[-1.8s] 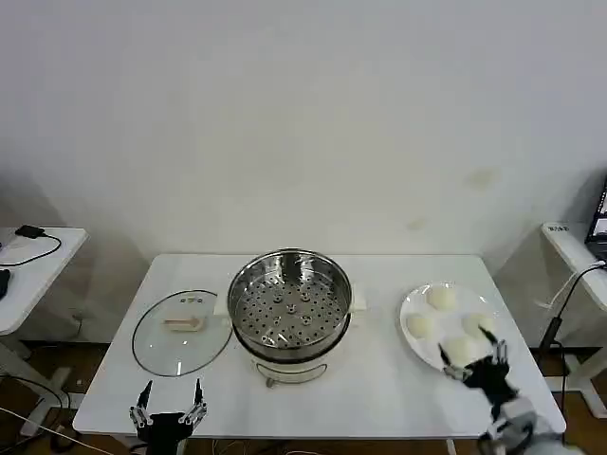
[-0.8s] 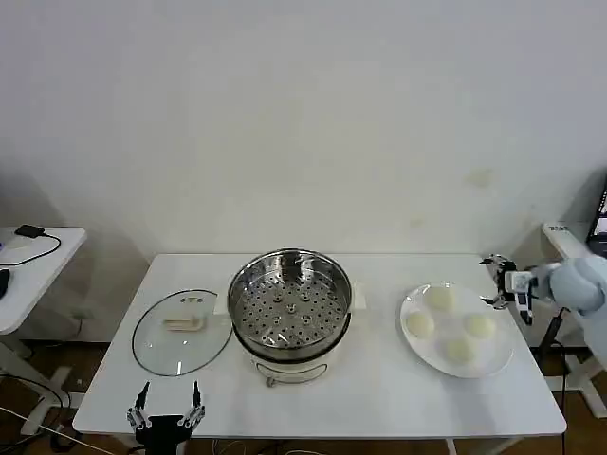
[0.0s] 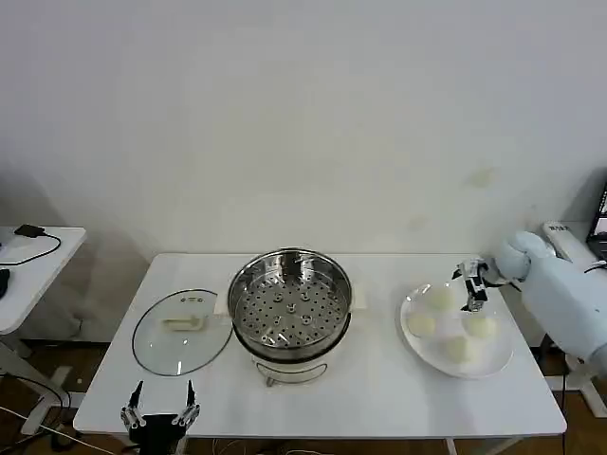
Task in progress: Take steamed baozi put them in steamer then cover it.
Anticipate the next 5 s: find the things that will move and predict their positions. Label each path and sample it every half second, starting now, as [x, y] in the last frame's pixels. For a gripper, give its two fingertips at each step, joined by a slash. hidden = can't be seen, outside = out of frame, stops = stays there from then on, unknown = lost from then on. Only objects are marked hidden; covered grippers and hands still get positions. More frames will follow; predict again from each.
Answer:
white baozi: [440, 298] [440, 298] [440, 297] [443, 284] [438, 265] [398, 225] [324, 236] [291, 266] [287, 273] stops
robot's left gripper: [148, 376]/[191, 375] [147, 379]/[189, 378] [147, 379]/[189, 378] [146, 378]/[189, 377] [149, 372]/[191, 372] [145, 365]/[188, 366] [138, 362]/[181, 360] [135, 362]/[178, 360] [135, 364]/[178, 361] [136, 365]/[179, 361] [139, 360]/[182, 358]
robot's right gripper: [455, 310]/[448, 284] [447, 310]/[441, 285] [443, 308]/[438, 289] [445, 301]/[441, 282] [443, 266]/[437, 245] [386, 230]/[377, 207] [312, 259]/[296, 240] [297, 282]/[277, 269] [297, 285]/[276, 276] [298, 285]/[272, 276] [302, 274]/[274, 261]

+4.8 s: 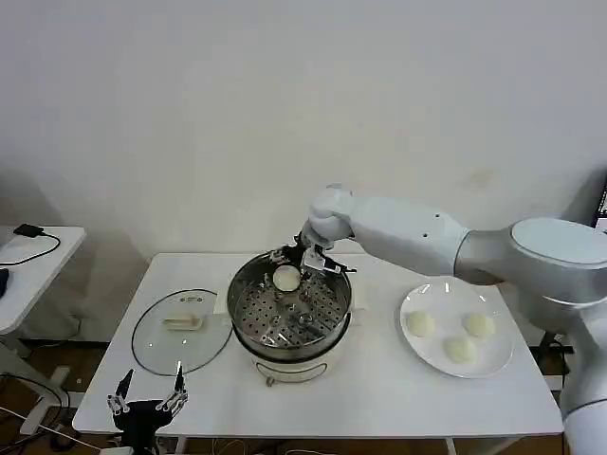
white baozi: [420, 324] [420, 324] [420, 324] [420, 324] [420, 324] [420, 324] [419, 323] [418, 319] [429, 296] [386, 258] [324, 256]
robot's left gripper: [138, 363]/[181, 360] [145, 356]/[187, 355] [155, 352]/[198, 354] [154, 357]/[196, 359] [153, 359]/[195, 361] [152, 359]/[194, 361] [151, 360]/[193, 361] [151, 359]/[193, 361] [153, 355]/[195, 357] [148, 346]/[190, 348] [142, 338]/[185, 339]
robot's right gripper: [299, 282]/[271, 271] [342, 264]/[316, 245] [425, 296]/[405, 269] [444, 329]/[430, 300] [437, 336]/[427, 307] [421, 337]/[413, 309] [419, 336]/[412, 311] [421, 330]/[416, 312] [431, 304]/[426, 284] [379, 259]/[375, 238] [291, 273]/[287, 250]

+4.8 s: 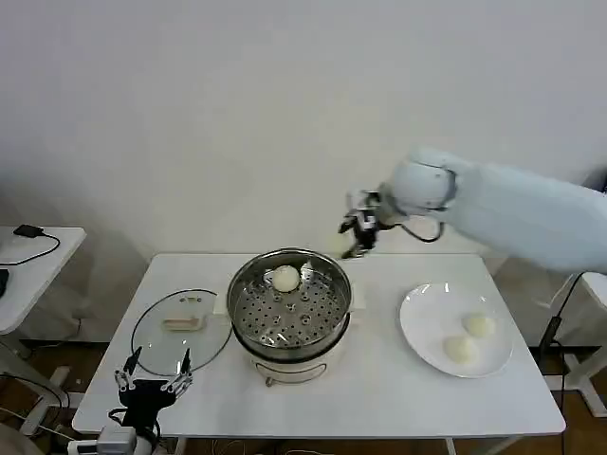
white baozi: [342, 244] [297, 274] [260, 300] [259, 305] stops
robot's left gripper: [146, 341]/[188, 343] [140, 335]/[182, 335] [139, 332]/[182, 333] [141, 333]/[184, 333] [144, 332]/[187, 333] [152, 337]/[194, 339] [156, 347]/[198, 350] [153, 352]/[194, 355] stops
robot's right gripper: [321, 262]/[318, 239] [268, 296]/[265, 274] [255, 315]/[252, 293] [256, 322]/[251, 292] [271, 301]/[265, 270] [386, 294]/[375, 263] [457, 337]/[443, 306] [479, 363]/[464, 332] [473, 365]/[460, 335] [463, 366]/[454, 341] [463, 359]/[455, 338]

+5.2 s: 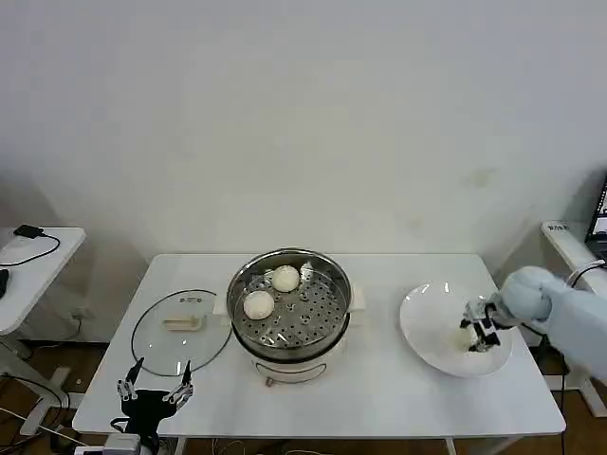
white baozi: [464, 338] [444, 274] [360, 240] [298, 274] [291, 308] [291, 321] [292, 324] stops
robot's left gripper: [149, 353]/[190, 356] [147, 349]/[188, 351] [140, 345]/[182, 346] [130, 347]/[173, 346] [127, 348]/[171, 347] [126, 349]/[169, 348] [127, 348]/[170, 347] [130, 345]/[172, 344] [136, 336]/[179, 337] [152, 330]/[193, 333] [150, 335]/[192, 339]
robot's right gripper: [466, 347]/[459, 326] [435, 280]/[429, 257] [352, 256]/[340, 235] [303, 294]/[285, 276] [300, 323]/[279, 310] [303, 333]/[281, 322] [307, 339]/[276, 325] [311, 319]/[281, 302] [348, 273]/[328, 247] [446, 293]/[435, 263] [489, 326]/[480, 297]

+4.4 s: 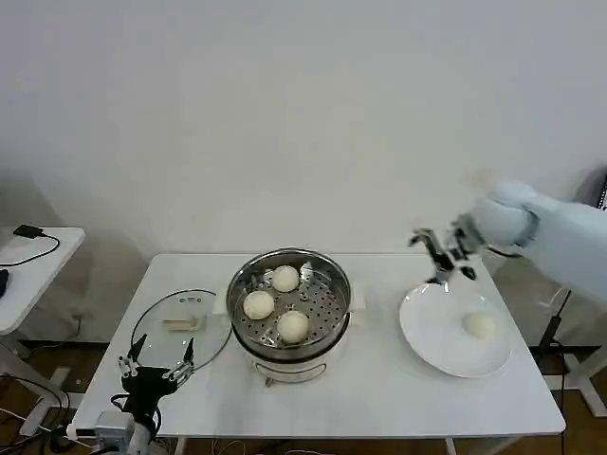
white baozi: [480, 325] [480, 325] [480, 325] [480, 325] [459, 295] [439, 265] [418, 235] [370, 254] [322, 274] [313, 288] [315, 292]
robot's left gripper: [151, 330]/[192, 333] [152, 334]/[193, 339] [146, 338]/[188, 342] [145, 339]/[186, 343] [144, 340]/[185, 344] [144, 336]/[186, 339] [142, 327]/[184, 330] [137, 323]/[180, 325] stops
robot's right gripper: [428, 285]/[416, 255] [485, 322]/[475, 292] [489, 335]/[481, 306] [480, 337]/[474, 310] [477, 335]/[474, 315] [473, 309]/[469, 288] [408, 248]/[405, 225] [318, 258]/[315, 234] [309, 291]/[307, 268] [309, 305]/[307, 282] [312, 309]/[310, 280]

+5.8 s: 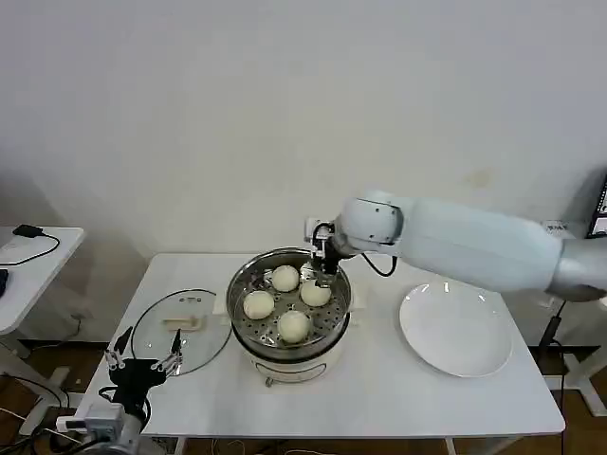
glass lid with cream handle: [182, 333] [182, 333] [182, 333] [182, 333] [182, 333] [182, 333] [182, 333] [182, 333] [181, 332] [176, 330] [153, 318]
robot's left gripper: [137, 322]/[179, 324] [138, 324]/[180, 326] [133, 327]/[175, 332] [134, 332]/[170, 346] [146, 331]/[163, 352] [162, 313]/[171, 334] [177, 304]/[183, 324] [177, 296]/[183, 316] [181, 304]/[181, 304] [180, 303]/[180, 303] [152, 292]/[152, 292]
robot's right gripper: [310, 282]/[311, 251] [327, 252]/[336, 219] [337, 227]/[363, 199] [440, 276]/[477, 265] [482, 326]/[523, 321] [488, 346]/[530, 343] [493, 353]/[536, 351] [494, 357]/[537, 355] [493, 358]/[535, 356] [486, 357]/[528, 354] [474, 352]/[515, 347]

